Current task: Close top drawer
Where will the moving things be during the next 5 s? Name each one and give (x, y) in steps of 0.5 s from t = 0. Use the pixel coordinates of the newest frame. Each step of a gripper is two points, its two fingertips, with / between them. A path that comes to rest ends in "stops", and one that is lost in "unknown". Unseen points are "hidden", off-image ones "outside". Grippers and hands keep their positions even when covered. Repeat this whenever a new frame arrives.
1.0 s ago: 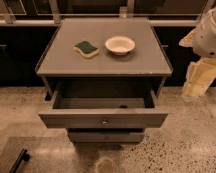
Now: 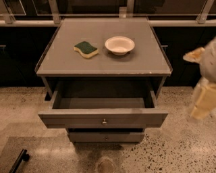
grey drawer with knob: (104, 105) (104, 105) (104, 105) (104, 105) (104, 105) (104, 105) (104, 105) (104, 104) (104, 101) (104, 100) (104, 98)
robot gripper: (184, 58)/(192, 119) (188, 97)/(186, 154) (183, 118)/(178, 155) (177, 128)/(175, 143) (174, 131)/(174, 138) (170, 130)/(169, 135) (159, 128)/(159, 131) (150, 124)/(151, 125) (147, 117)/(147, 119) (147, 114)/(147, 115) (147, 109)/(147, 110)

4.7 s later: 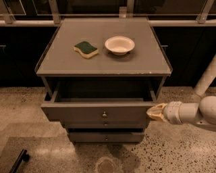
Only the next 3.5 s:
grey drawer with knob: (104, 100) (104, 97) (104, 94) (104, 92) (104, 90) stops
robot gripper: (146, 112)/(147, 113) (147, 108)/(148, 109) (147, 105)/(147, 107) (145, 103)/(145, 105) (143, 102)/(143, 103) (145, 103)/(145, 104) (153, 107)/(153, 108) (152, 107)/(152, 108)

